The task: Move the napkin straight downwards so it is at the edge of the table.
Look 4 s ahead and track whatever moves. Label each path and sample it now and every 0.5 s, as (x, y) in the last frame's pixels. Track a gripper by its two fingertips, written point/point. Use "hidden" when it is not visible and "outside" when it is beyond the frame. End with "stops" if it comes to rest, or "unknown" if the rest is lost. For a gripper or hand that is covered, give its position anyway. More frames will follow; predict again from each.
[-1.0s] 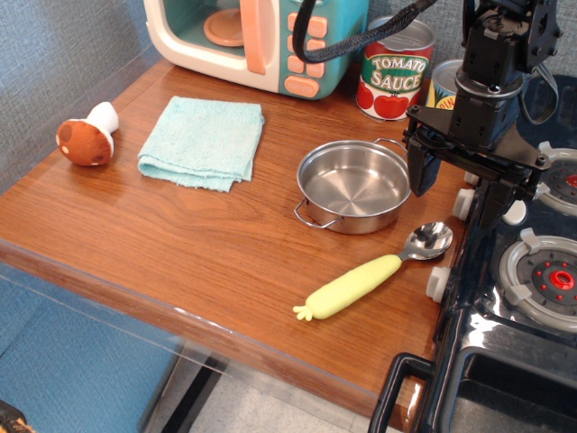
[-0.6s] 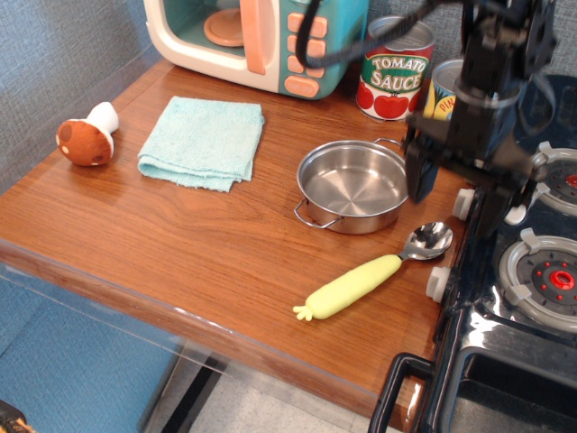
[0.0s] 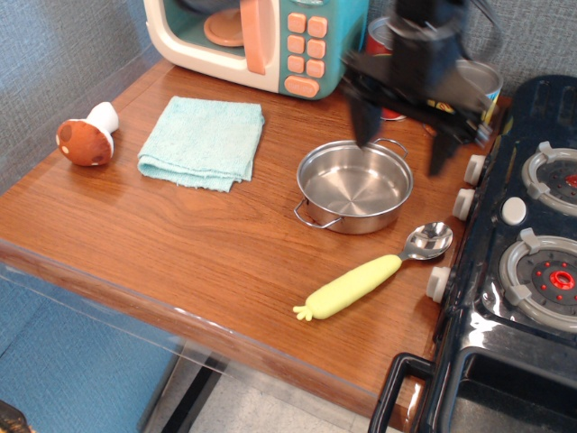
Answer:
light blue napkin: (204, 143) (204, 143) (204, 143) (205, 142) (210, 141) (190, 206) (172, 237) (204, 240) (223, 242)
black robot gripper: (362, 146)/(434, 175) (244, 99)/(307, 121) (155, 106)/(210, 121) (174, 129)/(224, 143) (185, 132)/(231, 148) (167, 190)/(209, 218) (149, 221)/(190, 253) (177, 206)/(223, 238) (183, 182)/(233, 216)

